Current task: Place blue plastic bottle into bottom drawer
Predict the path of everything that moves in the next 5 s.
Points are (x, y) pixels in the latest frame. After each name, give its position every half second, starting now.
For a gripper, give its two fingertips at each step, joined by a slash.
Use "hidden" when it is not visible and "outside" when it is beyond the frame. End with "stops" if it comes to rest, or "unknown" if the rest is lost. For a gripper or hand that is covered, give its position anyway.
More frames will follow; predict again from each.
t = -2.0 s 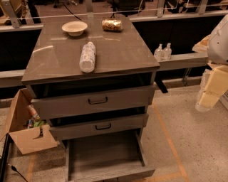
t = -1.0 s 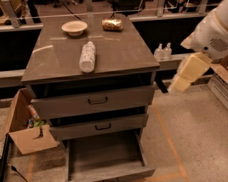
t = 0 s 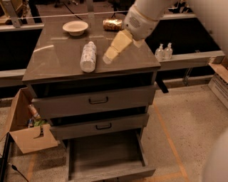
clear plastic bottle with blue label: (88, 57) (88, 57) (88, 57) (88, 57) (88, 57) (88, 57) (88, 57) (88, 57) (88, 57) (89, 57) (92, 54)
robot gripper with yellow fingers: (107, 61)/(138, 47) (95, 59)/(130, 48) (87, 56)/(126, 47) (82, 52)/(125, 47) (78, 48)/(123, 44) (69, 49)/(114, 47) (62, 52)/(106, 49) (67, 55)/(107, 53) (71, 59)/(107, 57) (80, 63)/(101, 62) (84, 62)/(102, 60)

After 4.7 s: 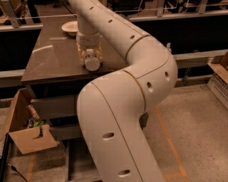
clear plastic bottle with blue label: (91, 56) (93, 54) (92, 55) (90, 68) (92, 90) (92, 95) (91, 110) (92, 128) (93, 136) (94, 141) (95, 145)
robot gripper with yellow fingers: (83, 64)/(101, 62) (85, 61)/(102, 59) (85, 65)/(101, 58) (87, 81)/(99, 70) (91, 103)/(99, 91) (92, 109)/(100, 96) (94, 123)/(99, 110) (97, 140)/(100, 127) (100, 147)/(101, 135) (101, 151)/(102, 139) (103, 155)/(103, 143)

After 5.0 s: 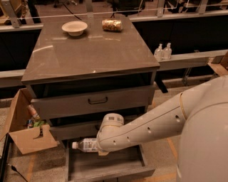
clear plastic bottle with blue label: (95, 145) (96, 147) (97, 150) (98, 151) (99, 155) (99, 156) (99, 157) (99, 158) (99, 159) (106, 158) (110, 146)
robot gripper with yellow fingers: (103, 155)/(103, 143) (104, 156)/(103, 145) (104, 157)/(104, 147) (105, 159)/(104, 149) (106, 161)/(104, 152) (107, 163)/(104, 153) (106, 163)/(104, 154) (106, 163)/(103, 154) (105, 165)/(103, 155) (107, 167)/(104, 150) (109, 165)/(106, 146)

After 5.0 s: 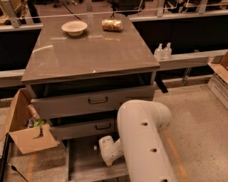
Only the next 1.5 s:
clear plastic bottle with blue label: (110, 146) (109, 144) (109, 141) (109, 140)
robot gripper with yellow fingers: (109, 165)/(106, 146) (118, 164)/(114, 145) (127, 162)/(122, 144) (133, 161)/(127, 143)

